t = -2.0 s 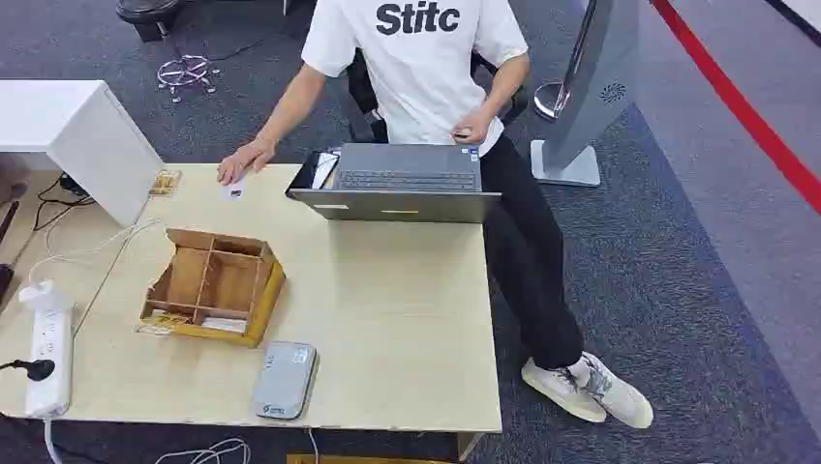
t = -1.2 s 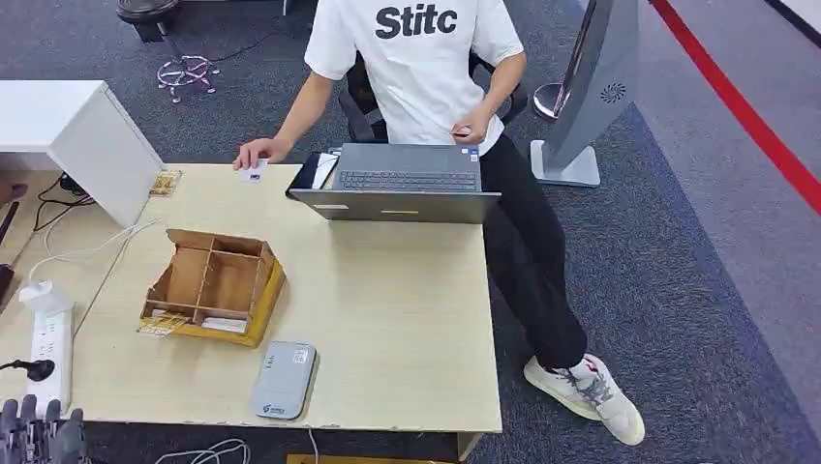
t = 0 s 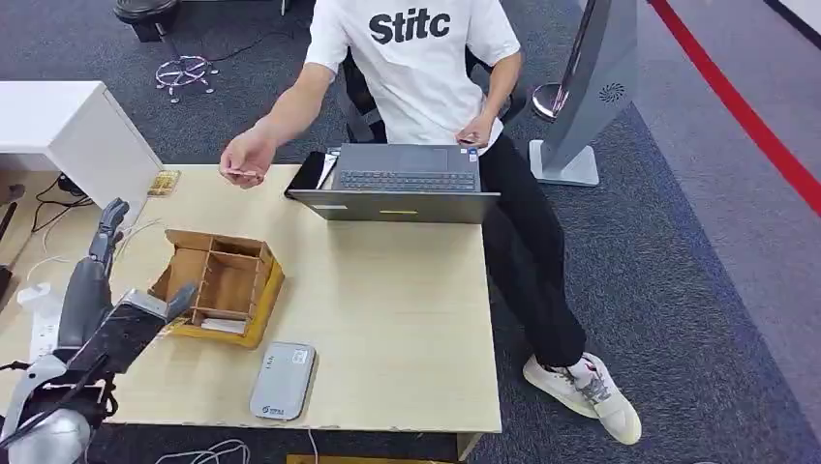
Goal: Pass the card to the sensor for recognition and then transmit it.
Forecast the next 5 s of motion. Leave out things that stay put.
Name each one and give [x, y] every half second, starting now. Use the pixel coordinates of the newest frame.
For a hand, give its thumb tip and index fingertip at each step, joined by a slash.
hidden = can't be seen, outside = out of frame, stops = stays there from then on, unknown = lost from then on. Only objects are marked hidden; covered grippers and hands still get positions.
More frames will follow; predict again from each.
white ID card: [241, 173] [213, 203] [174, 188] [121, 169] [164, 207] [207, 245] [244, 280] [258, 305] [271, 329] [270, 337] [208, 276]
robot hand: [192, 287]/[123, 205] [195, 251]/[155, 158] [164, 200]/[136, 108] [113, 174]/[115, 163] [155, 210]/[156, 200] [198, 247]/[196, 237] [236, 281]/[233, 271] [253, 306]/[254, 296] [271, 331]/[275, 320] [272, 339]/[280, 328] [211, 278]/[216, 267]
human hand on the left: [233, 169]/[230, 177] [212, 194]/[209, 200] [182, 179]/[178, 187] [128, 165]/[126, 179] [148, 170]/[145, 182] [168, 175]/[164, 185] [185, 180]/[181, 189] [192, 192]/[186, 198] [199, 204]/[191, 208] [200, 210]/[190, 213] [176, 198]/[168, 203]
human hand on the right: [458, 137]/[463, 142] [459, 140]/[468, 146] [459, 140]/[471, 147] [460, 140]/[476, 149] [460, 141]/[475, 149] [460, 142]/[473, 150] [460, 142]/[473, 150] [462, 142]/[475, 151] stops

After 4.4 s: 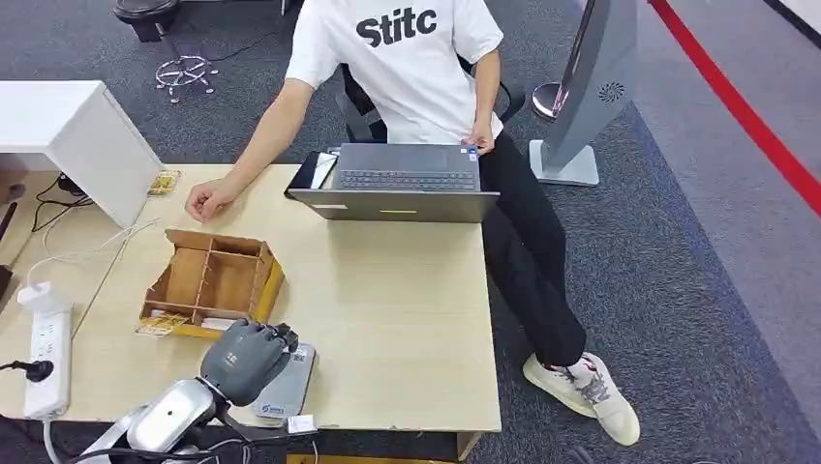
white ID card: [282, 349] [221, 288] [159, 227] [163, 182] [231, 180] [242, 197] stops
robot hand: [285, 351]/[293, 340] [223, 291]/[228, 279] [161, 230]/[164, 218] [137, 210]/[123, 169] [165, 272]/[142, 188] [169, 335]/[169, 255] [140, 355]/[146, 278] [117, 364]/[126, 288] [130, 358]/[136, 283] [154, 353]/[156, 281] [164, 351]/[166, 278]
human hand on the left: [205, 213]/[195, 215] [181, 200]/[172, 205] [156, 188]/[150, 195] [170, 174]/[162, 181] [224, 172]/[211, 175] [280, 169]/[271, 172] [380, 132]/[380, 142] [443, 118]/[443, 128] [442, 122]/[438, 131] stops
human hand on the right: [466, 141]/[478, 153] [466, 141]/[478, 153] [467, 141]/[478, 154] [465, 140]/[477, 153] [461, 137]/[470, 147] [456, 128]/[456, 137] [451, 119]/[446, 129] stops

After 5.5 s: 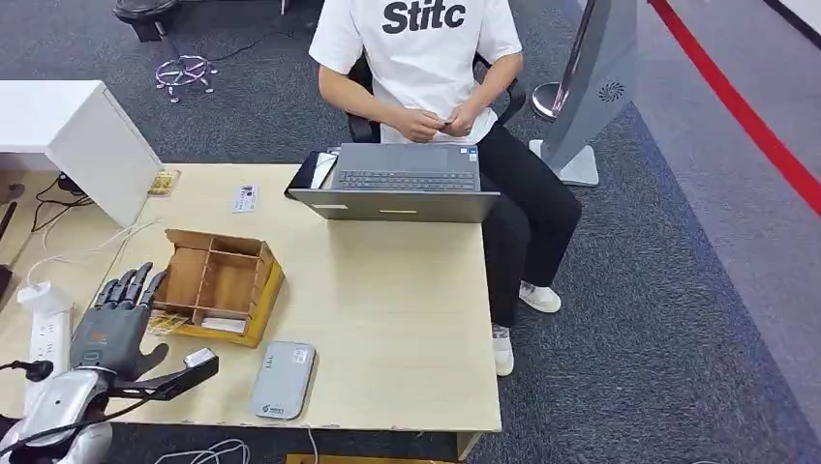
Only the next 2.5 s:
yellow card: [160, 324] [160, 324] [153, 302] [107, 204] [84, 145] [92, 140]
robot hand: [164, 347]/[163, 274] [161, 335]/[163, 304] [160, 306]/[161, 292] [120, 207]/[120, 194] [92, 150]/[93, 137] [90, 147]/[91, 136]
human hand on the left: [441, 123]/[436, 132] [441, 124]/[436, 133] [440, 122]/[442, 133] [263, 124]/[245, 149] [129, 129]/[111, 153] [100, 132]/[110, 140]
human hand on the right: [449, 119]/[443, 128] [449, 120]/[443, 129] [447, 119]/[442, 127] [455, 126]/[450, 133] [461, 133]/[457, 140] [463, 135]/[459, 142]

